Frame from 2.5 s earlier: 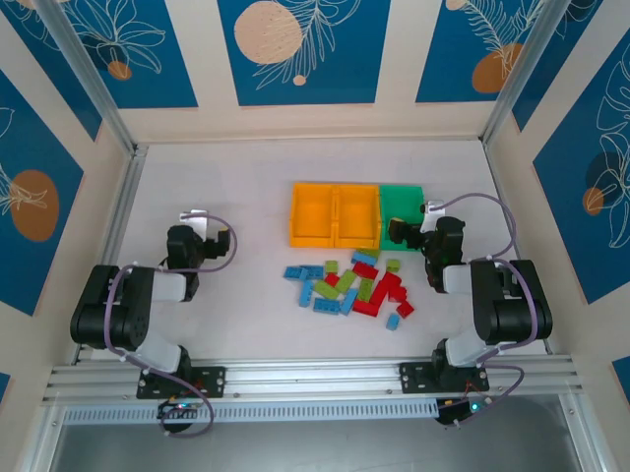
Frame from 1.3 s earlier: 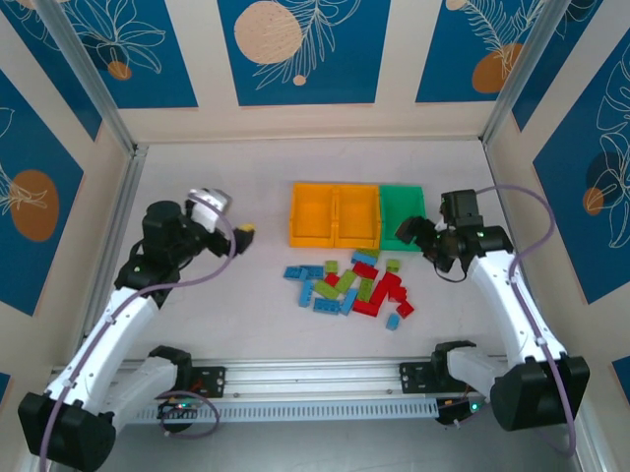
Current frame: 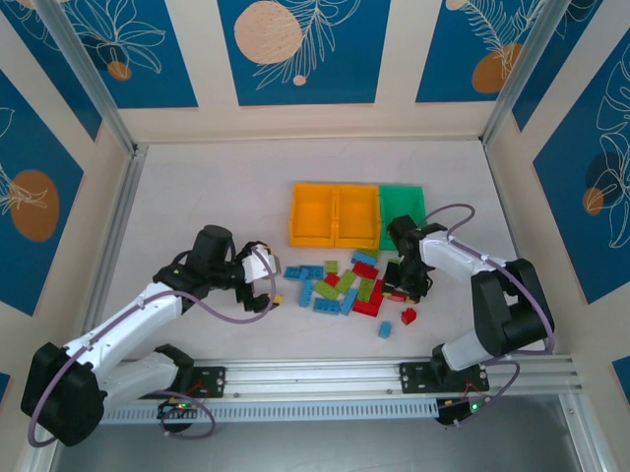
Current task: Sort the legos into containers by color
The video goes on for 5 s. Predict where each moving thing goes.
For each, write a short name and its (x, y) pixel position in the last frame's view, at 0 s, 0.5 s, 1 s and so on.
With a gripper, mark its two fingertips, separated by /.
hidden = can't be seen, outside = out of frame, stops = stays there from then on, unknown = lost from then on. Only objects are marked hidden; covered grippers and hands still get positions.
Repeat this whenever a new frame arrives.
small red brick: (397, 295) hidden (399, 205) (390, 208) stops
small red brick: (408, 316) (408, 315) (408, 315) (408, 315) (408, 315) (406, 282) (404, 242) (395, 216) stops
robot's left gripper: (275, 259)/(282, 296) (272, 251)/(282, 288) (263, 240)/(278, 276) (262, 238)/(278, 273) (263, 240)/(279, 274) (271, 244)/(283, 280) (270, 244)/(283, 280) (266, 242)/(280, 278) (276, 239)/(302, 257) (276, 269)/(309, 277) (284, 272)/(311, 277)
robot's right gripper: (390, 294)/(405, 299) (407, 237)/(420, 243) (393, 199)/(408, 208) (404, 253)/(422, 267) (399, 303)/(420, 320) (399, 309)/(412, 319) (413, 251)/(420, 256) (394, 208)/(405, 216) (399, 187)/(414, 198) (395, 205)/(412, 219) (394, 206)/(412, 220)

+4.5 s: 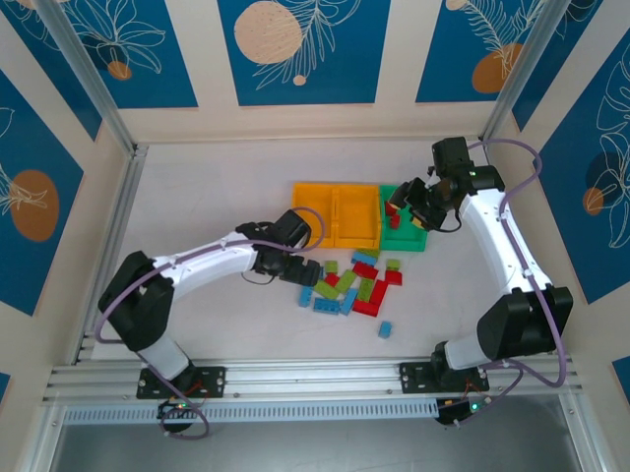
long red brick: (378, 293) (378, 293) (378, 293) (378, 293) (378, 293) (378, 293) (383, 274) (392, 243) (400, 212) stops
robot's left gripper: (277, 269)/(310, 277) (283, 272)/(311, 277) (287, 270)/(307, 272) (305, 199)/(328, 203) (296, 183)/(329, 190) (274, 210)/(292, 249) (279, 240)/(288, 281) (282, 244)/(292, 283) (287, 236)/(302, 273) (296, 245)/(306, 285) (301, 244)/(308, 284)
robot's right gripper: (395, 205)/(412, 218) (394, 206)/(412, 220) (393, 207)/(411, 220) (394, 205)/(411, 219) (380, 229)/(401, 241) (376, 281)/(394, 291) (377, 290)/(389, 297) (393, 256)/(400, 260) (397, 194)/(413, 200) (379, 232)/(399, 237) (355, 291)/(377, 289)

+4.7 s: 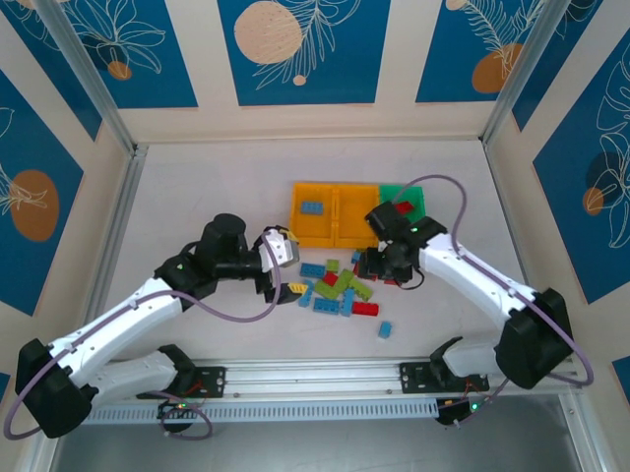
long blue brick: (313, 270) (312, 270) (311, 270) (309, 268) (307, 266) (305, 265) (305, 265) (301, 265) hidden hidden hidden
long green brick: (360, 289) (362, 288) (362, 277) (357, 252) (353, 227) (353, 212) stops
robot's left gripper: (298, 245)/(306, 285) (301, 245)/(309, 285) (301, 246)/(309, 286) (298, 245)/(307, 284) (291, 240)/(308, 274) (277, 263)/(308, 275) (287, 256)/(319, 262) (290, 261)/(312, 266) (285, 230)/(307, 234) (300, 196)/(329, 201) (286, 180)/(316, 189)
robot's right gripper: (367, 273)/(388, 275) (354, 291)/(375, 289) (363, 291)/(375, 290) (363, 270)/(370, 270) (351, 198)/(366, 202) (363, 198)/(386, 206) (366, 207)/(391, 215) (366, 205)/(390, 213) (366, 202)/(390, 211) (370, 203)/(395, 212) (363, 234)/(388, 243)

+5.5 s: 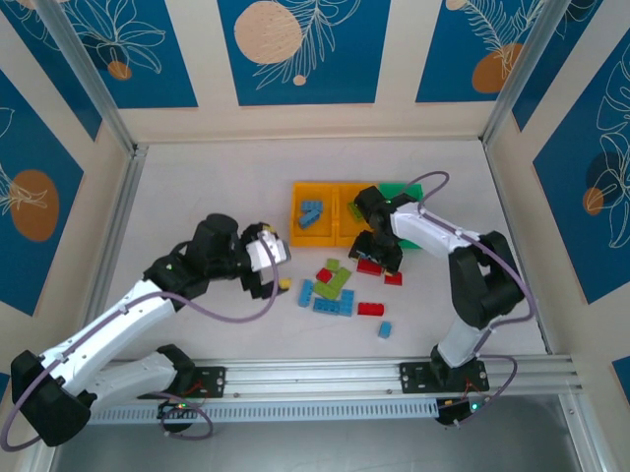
long red brick: (369, 266) (369, 266) (368, 266) hidden hidden (408, 206) (409, 214) (410, 224) (411, 224) hidden hidden
long blue brick: (306, 293) (306, 293) (306, 293) (306, 293) (306, 293) (306, 293) (306, 293) (306, 293) (305, 287) (309, 261) (315, 231)
robot's left gripper: (277, 237)/(289, 277) (282, 243)/(291, 284) (282, 242)/(293, 281) (281, 243)/(293, 282) (284, 240)/(296, 279) (290, 233)/(308, 267) (296, 251)/(322, 265) (296, 288)/(313, 294) (301, 291)/(309, 294) (308, 206)/(317, 208) (302, 184)/(319, 188)
robot's right gripper: (360, 260)/(385, 270) (357, 258)/(381, 267) (359, 264)/(384, 272) (359, 266)/(377, 271) (379, 239)/(387, 242) (399, 195)/(413, 201) (408, 181)/(429, 192) (407, 197)/(428, 211) (405, 197)/(425, 211) (406, 196)/(426, 210) (403, 219)/(424, 233)

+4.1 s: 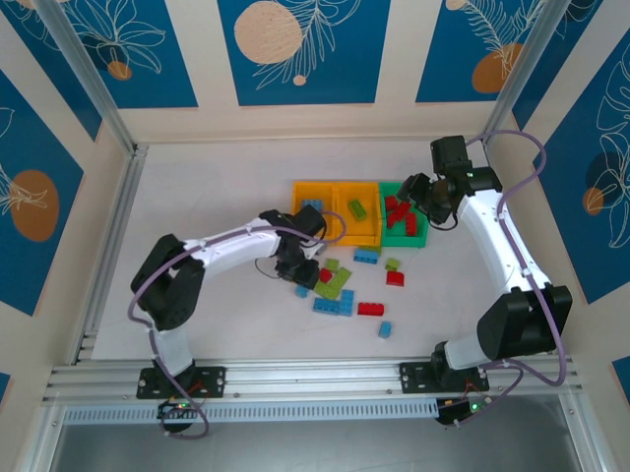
long blue brick: (304, 285) (310, 255) (317, 225) (323, 195) stops
small green brick: (392, 265) (392, 265) (392, 265) (392, 265) (395, 265) hidden (346, 204) stops
long green brick: (340, 279) (340, 279) (340, 279) (340, 279) (340, 279) (340, 279) (340, 279) (340, 279) (340, 277) (349, 277) (356, 218)
robot's left gripper: (303, 284)/(310, 287) (308, 195)/(318, 197) (299, 183)/(316, 187) (276, 205)/(296, 226) (271, 217)/(288, 256) (273, 218)/(290, 259) (270, 224)/(288, 263) (277, 221)/(293, 259) (277, 224)/(294, 261) stops
robot's right gripper: (405, 197)/(425, 210) (406, 196)/(426, 210) (399, 238)/(420, 251) (382, 262)/(404, 272) (391, 259)/(400, 263) (356, 196)/(365, 200) (356, 211)/(374, 217) (341, 268)/(361, 272) (335, 279)/(356, 283) (347, 281)/(355, 283) (357, 220)/(361, 222)

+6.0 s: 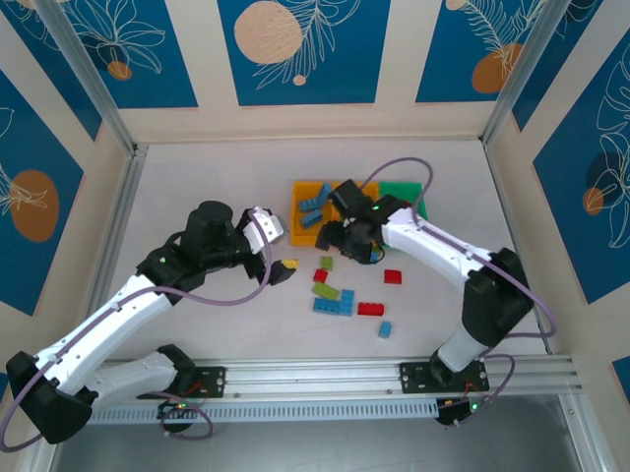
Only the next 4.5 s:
small green brick: (327, 263) (327, 263) (329, 264) hidden hidden (350, 200) stops
small red brick: (320, 275) (320, 275) (320, 275) (320, 275) hidden hidden hidden hidden (344, 232) (344, 232)
robot's left gripper: (278, 224)/(296, 261) (278, 224)/(297, 261) (282, 228)/(298, 267) (284, 228)/(301, 264) (282, 231)/(306, 250) (304, 274)/(330, 286) (309, 275)/(325, 283) (315, 268)/(323, 272) (339, 230)/(342, 239) (343, 228)/(346, 238)
robot's right gripper: (325, 245)/(352, 254) (315, 257)/(339, 261) (325, 259)/(335, 260) (360, 198)/(369, 201) (354, 188)/(375, 196) (382, 204)/(404, 216) (384, 208)/(405, 220) (377, 211)/(398, 224) (349, 212)/(364, 225) (336, 227)/(349, 237)

